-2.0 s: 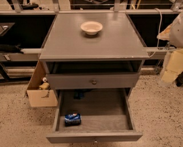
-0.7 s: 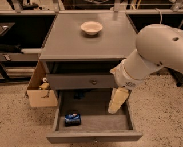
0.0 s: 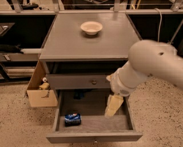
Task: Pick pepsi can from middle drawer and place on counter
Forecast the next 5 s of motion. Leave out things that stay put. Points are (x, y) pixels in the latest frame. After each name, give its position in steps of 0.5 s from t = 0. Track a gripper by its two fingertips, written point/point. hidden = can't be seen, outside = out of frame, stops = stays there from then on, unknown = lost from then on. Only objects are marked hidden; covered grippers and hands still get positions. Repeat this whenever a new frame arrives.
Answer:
blue pepsi can: (73, 119) (73, 119) (73, 119) (73, 119) (73, 119) (73, 119) (73, 119) (71, 118) (70, 118) (73, 116) (78, 112)
robot gripper: (108, 117)/(107, 78) (97, 130)/(96, 96) (86, 130)/(86, 102) (85, 134)/(86, 107) (83, 131)/(83, 104) (80, 128)/(80, 102) (77, 127)/(76, 103) (74, 123)/(73, 109) (72, 122)/(72, 112) (75, 121)/(75, 110) (81, 117)/(80, 105)

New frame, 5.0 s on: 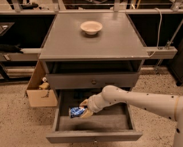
blue pepsi can: (78, 112) (79, 111) (81, 105) (84, 90) (89, 77) (95, 65) (104, 44) (107, 43) (115, 37) (119, 33) (120, 33)
robot gripper: (81, 117)/(80, 105) (82, 116)/(81, 104) (83, 111)/(83, 99) (87, 96)/(86, 82) (92, 84)/(91, 69) (97, 72)/(97, 57) (106, 52)/(108, 36) (108, 50)/(111, 35) (115, 44)/(120, 30) (120, 40)/(125, 28) (120, 38)/(125, 28)

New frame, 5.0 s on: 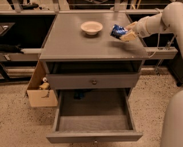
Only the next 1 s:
robot gripper: (120, 38)/(125, 28) (120, 39)/(127, 26) (120, 43)/(131, 21)

